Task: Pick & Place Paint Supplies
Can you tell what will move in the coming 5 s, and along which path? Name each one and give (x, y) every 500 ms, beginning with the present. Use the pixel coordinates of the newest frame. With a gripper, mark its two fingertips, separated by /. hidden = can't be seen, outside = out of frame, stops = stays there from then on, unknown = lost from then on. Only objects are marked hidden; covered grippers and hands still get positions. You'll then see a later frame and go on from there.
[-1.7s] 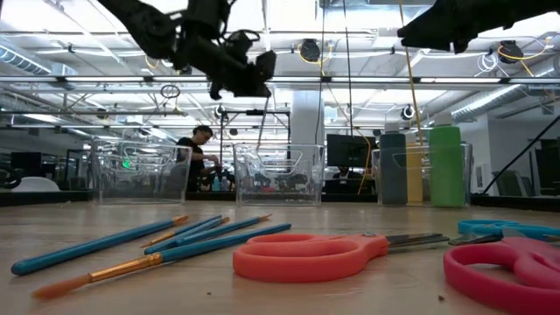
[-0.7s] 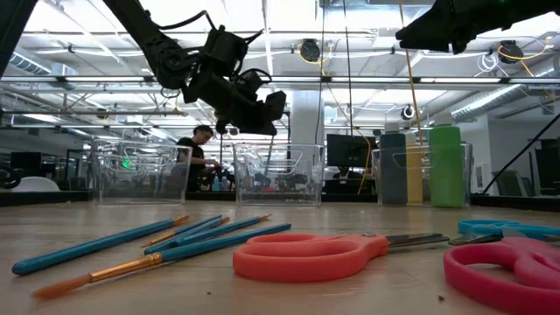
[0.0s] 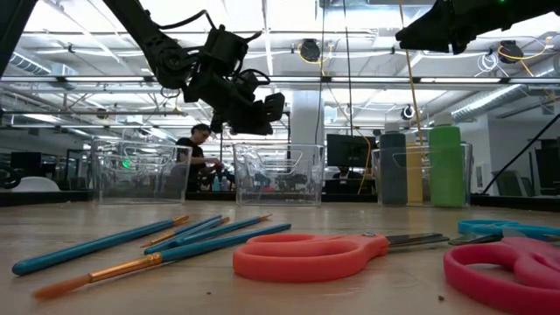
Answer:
blue paintbrush: (224, 229) (224, 229) (224, 229) (224, 229) (224, 230) (223, 230) (211, 227) (184, 220) (200, 220) (214, 221) (210, 219)
thick blue paintbrush: (100, 243) (100, 243) (100, 243) (100, 243) (100, 243) (100, 243) (100, 243) (100, 243) (98, 243) (98, 243) (69, 232)
fine-tipped blue paintbrush: (182, 231) (182, 231) (182, 231) (182, 231) (182, 231) (182, 231) (175, 230) (157, 228) (159, 228) (161, 228) hidden
blue paintbrush: (187, 235) (187, 235) (187, 235) (187, 235) (187, 235) (187, 235) (178, 235) (155, 234) (155, 234) (157, 234) hidden
robot's left gripper: (268, 133)/(274, 132) (273, 111)/(287, 108) (290, 80)/(301, 74) (279, 118)/(287, 102) (265, 194)/(275, 192) (242, 228)/(250, 235) (236, 235)/(239, 237) (252, 220)/(252, 220) (246, 158)/(248, 156) (232, 207)/(245, 203) (236, 216)/(247, 214)

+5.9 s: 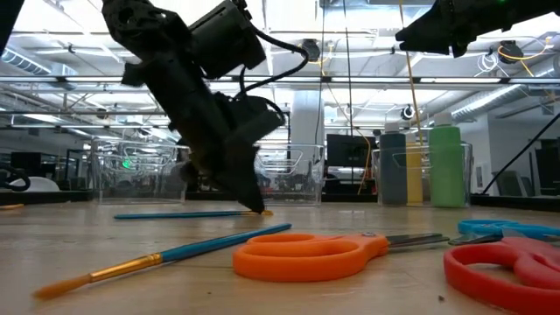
blue paintbrush: (193, 214) (238, 123) (259, 91) (268, 122) (277, 153) (275, 181) (272, 200) stops
robot's left gripper: (261, 209)/(261, 209) (286, 97)/(286, 97) (283, 54)/(283, 54) (277, 85)/(277, 85) (289, 130)/(289, 130) (290, 142)/(290, 142) (281, 149)/(288, 145) (260, 95)/(269, 91) (74, 117)/(77, 112) outside outside

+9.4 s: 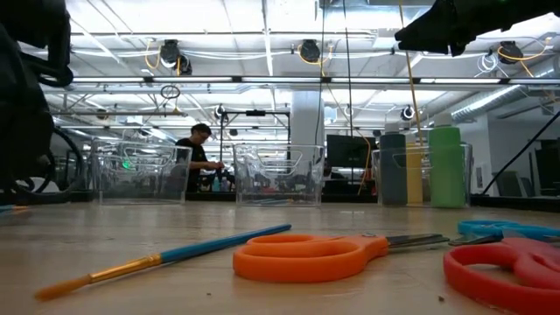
blue paintbrush: (4, 207) hidden hidden hidden (4, 207) (4, 207) (4, 207) (12, 207) (57, 207) (102, 208) (127, 208)

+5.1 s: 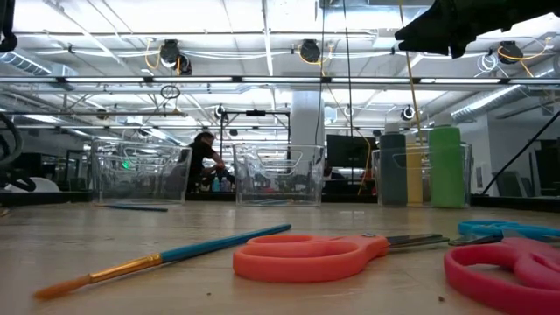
thick blue paintbrush: (3, 212) (40, 205) (61, 202) (61, 202) (61, 202) (61, 202) (61, 202) (61, 202) (61, 202) (60, 202) (54, 203)
fine-tipped blue paintbrush: hidden hidden (37, 208) (46, 208) stops
robot's left gripper: outside outside (52, 137)/(54, 138) (47, 144)/(62, 147) (54, 169)/(79, 175) (68, 166)/(84, 170) (66, 180)/(67, 180) (61, 188)/(61, 188) (44, 193)/(56, 201) (28, 205)/(40, 213) (37, 213)/(38, 214)

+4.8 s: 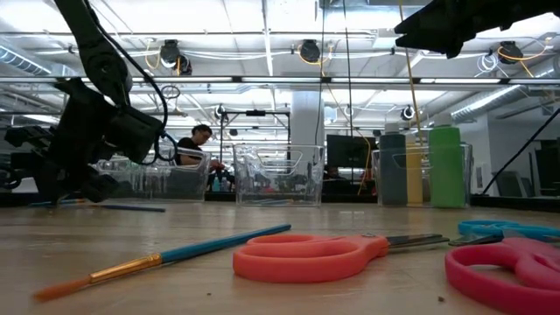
thick blue paintbrush: (59, 202) (49, 204) (39, 205) (36, 206) (37, 206) (44, 206) (55, 206) (76, 208) (125, 208) (157, 208) (161, 208)
fine-tipped blue paintbrush: (48, 208) (46, 209) (44, 210) (47, 210) (50, 210) (61, 211) (79, 212) (98, 214) (141, 215) (166, 217) (166, 217)
blue paintbrush: (129, 207) (129, 207) (129, 207) (129, 207) (129, 207) (133, 208) (141, 208) stops
robot's left gripper: (31, 208)/(42, 215) (39, 213)/(40, 214) (51, 209)/(52, 210) (94, 184)/(95, 184) (33, 185)/(34, 186) (38, 193)/(38, 194) (56, 211)/(57, 212) (100, 211)/(103, 212) (142, 210)/(144, 210) (213, 156)/(219, 153) (222, 190)/(232, 187)

